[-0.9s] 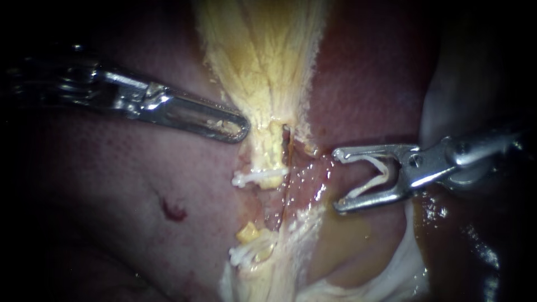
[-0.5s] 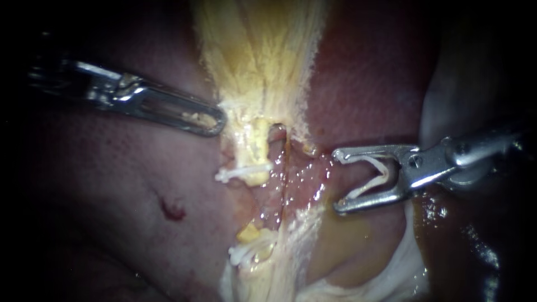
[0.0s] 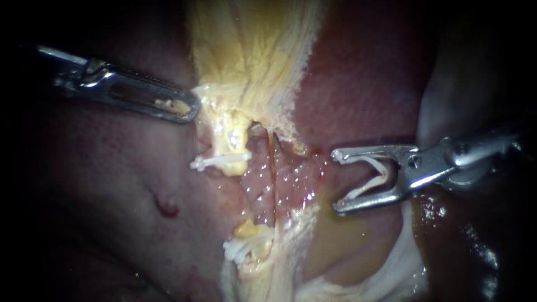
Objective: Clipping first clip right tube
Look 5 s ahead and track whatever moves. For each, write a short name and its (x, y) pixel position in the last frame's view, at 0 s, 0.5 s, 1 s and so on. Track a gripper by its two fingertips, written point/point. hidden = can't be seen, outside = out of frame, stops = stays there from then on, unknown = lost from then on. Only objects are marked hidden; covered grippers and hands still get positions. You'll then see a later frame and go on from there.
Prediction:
white surgical clip: (368, 177) (342, 192) (319, 208) (313, 207) (306, 206) (295, 207) (281, 215) (280, 223) (279, 233) (279, 242) (279, 242)
right gripper: (331, 155)/(334, 207) (309, 171)/(310, 224) (288, 192)/(290, 239) (283, 191)/(284, 237) (277, 190)/(277, 235) (265, 192)/(267, 236) (252, 201)/(254, 246) (250, 209)/(253, 254) (246, 220)/(254, 266) (243, 229)/(254, 275) (243, 229)/(254, 276)

